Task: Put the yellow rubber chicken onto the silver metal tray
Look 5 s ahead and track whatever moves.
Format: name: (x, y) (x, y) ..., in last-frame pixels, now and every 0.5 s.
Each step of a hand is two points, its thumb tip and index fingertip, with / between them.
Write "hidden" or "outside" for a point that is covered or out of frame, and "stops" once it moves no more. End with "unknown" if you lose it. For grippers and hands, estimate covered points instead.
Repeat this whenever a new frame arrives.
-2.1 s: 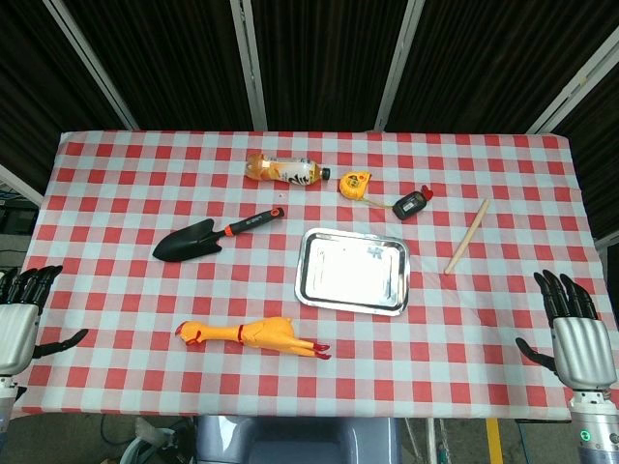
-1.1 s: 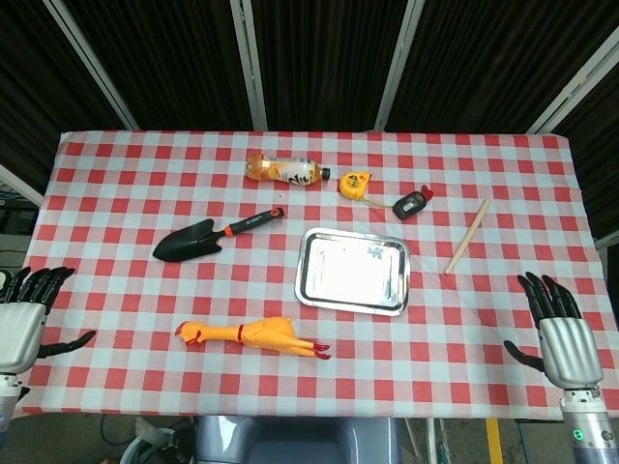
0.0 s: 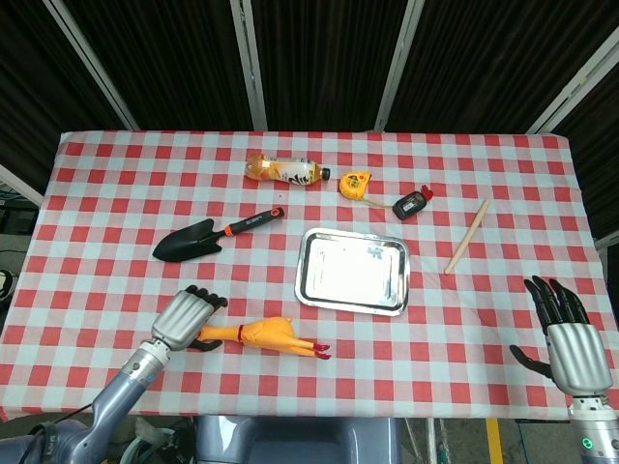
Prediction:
yellow rubber chicken: (256, 335) (257, 335) (263, 331) (273, 321) (284, 294) (301, 280) (322, 278) (342, 283) (357, 288) (359, 286) (362, 283)
left hand: (221, 341)/(227, 304) (242, 342)/(245, 315) (246, 341)/(248, 320) (256, 331)/(257, 310) (266, 302)/(272, 278) (282, 287)/(291, 260) (302, 286)/(312, 258) (324, 291)/(334, 264) (339, 297)/(350, 269) (339, 298)/(351, 270) (343, 294)/(354, 267)
right hand: (511, 346)/(524, 280) (514, 349)/(530, 283) (514, 349)/(531, 283) (507, 347)/(522, 279) (464, 345)/(468, 266) (413, 337)/(405, 256) (389, 329)/(378, 252) (388, 318)/(378, 255) (393, 304)/(385, 261) (395, 299)/(388, 264) (397, 296)/(390, 262)

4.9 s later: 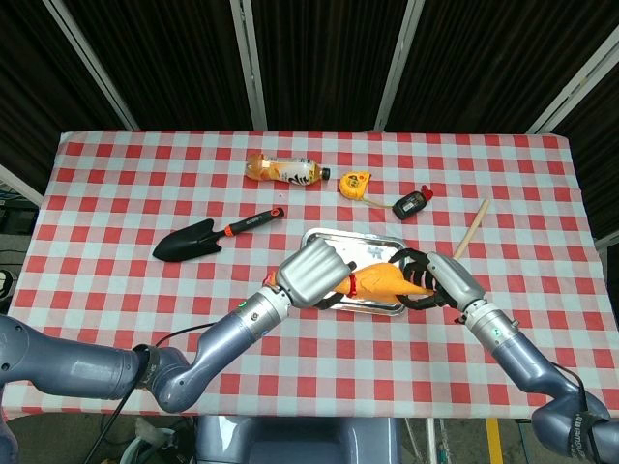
yellow rubber chicken: (362, 283) (363, 283) (364, 281) (367, 283) (372, 283) (380, 289) (381, 292) (379, 291) (376, 290) (375, 290) (370, 292)
left hand: (342, 294)/(354, 267) (344, 292)/(355, 266) (345, 290)/(355, 264) (347, 290)/(358, 264) (353, 290)/(365, 265) (361, 296)/(373, 270) (361, 299)/(374, 273) (360, 301)/(373, 274) (359, 300)/(371, 273) (358, 300)/(370, 273) (350, 300)/(363, 273)
right hand: (397, 296)/(390, 262) (399, 295)/(392, 261) (406, 305)/(396, 258) (408, 309)/(393, 257) (403, 322)/(389, 257) (395, 323)/(380, 261) (393, 310)/(382, 271) (392, 306)/(381, 274) (390, 301)/(383, 274) (389, 302)/(382, 274) (400, 330)/(386, 255)

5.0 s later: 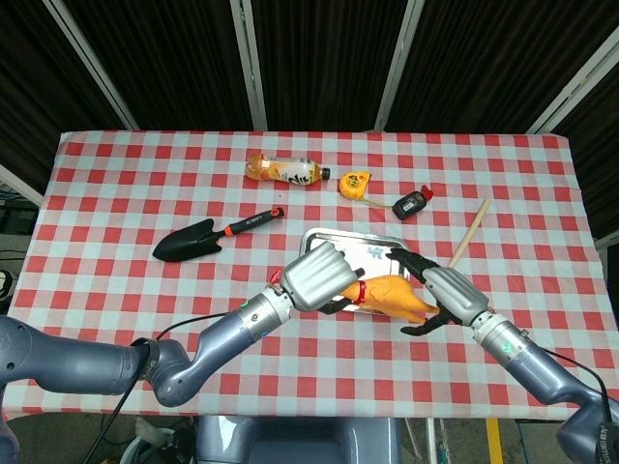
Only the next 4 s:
yellow rubber chicken: (370, 292) (351, 291) (326, 269) (347, 268) (357, 276) (349, 280) stops
left hand: (350, 300)/(363, 273) (333, 299)/(342, 272) (308, 277)/(311, 253) (331, 276)/(330, 255) (344, 282)/(347, 256) (329, 283)/(342, 238) (256, 277)/(261, 213) (138, 290)/(121, 223) (100, 320)/(76, 255)
right hand: (400, 330)/(386, 255) (433, 328)/(422, 252) (460, 318)/(459, 237) (465, 314)/(469, 233) (471, 314)/(477, 232) (474, 311)/(481, 230) (487, 300)/(499, 225) (512, 305)/(526, 238) (523, 326)/(538, 261)

